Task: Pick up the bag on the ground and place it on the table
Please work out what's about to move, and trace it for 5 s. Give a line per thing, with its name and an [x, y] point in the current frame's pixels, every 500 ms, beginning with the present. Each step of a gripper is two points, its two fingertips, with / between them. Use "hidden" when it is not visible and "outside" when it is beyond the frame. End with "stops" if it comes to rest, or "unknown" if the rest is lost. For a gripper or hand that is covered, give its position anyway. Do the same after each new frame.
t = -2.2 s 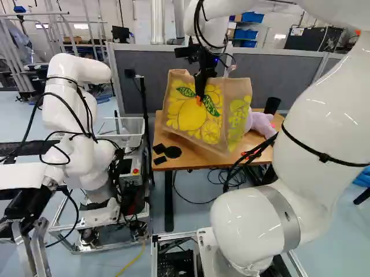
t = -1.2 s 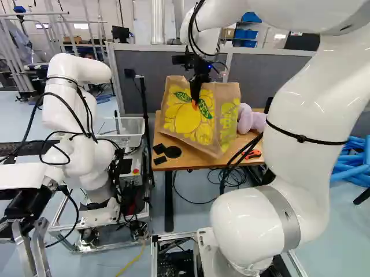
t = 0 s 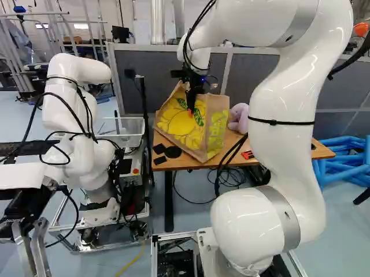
tote bag with lemon print: [193, 121] [194, 123] [194, 122] [194, 122] [194, 122] [194, 122] [194, 122] [193, 119] [190, 111] [187, 104] [185, 98]
robot's right gripper: [191, 117]/[192, 117] [186, 118]/[197, 115] [182, 114]/[201, 109] [183, 110]/[203, 105] [184, 105]/[205, 101] [188, 98]/[209, 94] [192, 90]/[213, 87] stops

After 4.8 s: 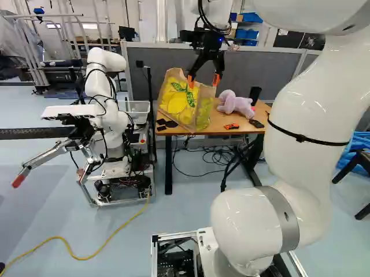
tote bag with lemon print: [186, 100] [184, 95] [183, 93] stops
robot's right gripper: [192, 89]/[213, 86] [192, 89]/[213, 86] [192, 89]/[213, 86] [192, 89]/[213, 86] [191, 90]/[213, 87] [191, 94]/[212, 90] [190, 99]/[212, 94] [189, 104]/[211, 99] [189, 110]/[211, 105] [189, 114]/[212, 110] [190, 118]/[213, 115]

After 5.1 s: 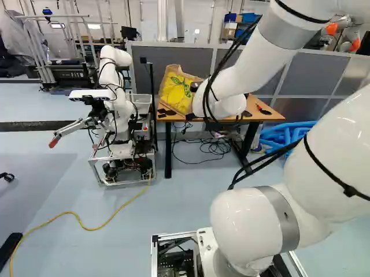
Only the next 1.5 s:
robot's right gripper: [190, 118]/[213, 115] [190, 121]/[214, 119] [191, 123]/[215, 121] [191, 124]/[216, 123]

